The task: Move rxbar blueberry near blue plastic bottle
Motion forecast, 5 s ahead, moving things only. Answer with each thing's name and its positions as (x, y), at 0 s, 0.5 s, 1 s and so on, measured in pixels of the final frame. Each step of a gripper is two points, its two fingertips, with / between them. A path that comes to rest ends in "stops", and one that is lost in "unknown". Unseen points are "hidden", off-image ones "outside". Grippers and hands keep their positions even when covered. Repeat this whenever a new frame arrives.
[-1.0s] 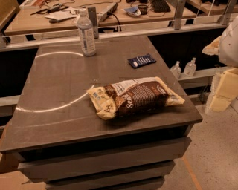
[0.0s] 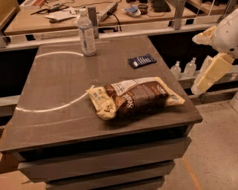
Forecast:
dark blue snack bar: (142, 61) (142, 61) (142, 61) (142, 61) (142, 61) (142, 61) (142, 61) (142, 61) (142, 61) (139, 62) (134, 63)
robot gripper: (194, 92)/(193, 39) (183, 80)/(184, 35) (172, 78)/(175, 37) (161, 77)/(169, 40) (155, 75)/(166, 41) (152, 75)/(164, 42) (149, 74)/(163, 44) (146, 73)/(161, 46) (143, 72)/(157, 50) (142, 71)/(150, 56) (142, 68)/(147, 59)

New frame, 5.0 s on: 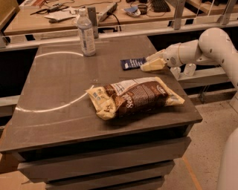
dark blue snack bar: (134, 63) (133, 63) (126, 63) (116, 62) (110, 61) (109, 58) (108, 55) (106, 54) (105, 54) (105, 55) (106, 58)
robot gripper: (142, 68)/(147, 59) (144, 63)/(145, 60) (139, 58)/(139, 56) (128, 54)/(128, 52) (120, 51)/(120, 49) (116, 45)/(116, 43) (112, 41)/(112, 39) (109, 41)/(109, 39) (106, 42)/(106, 40) (105, 43)/(108, 38) (102, 48)/(114, 34)

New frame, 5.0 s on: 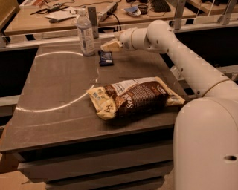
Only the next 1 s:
robot gripper: (102, 48)/(114, 34) (111, 49)/(135, 24) (124, 44)/(152, 17)

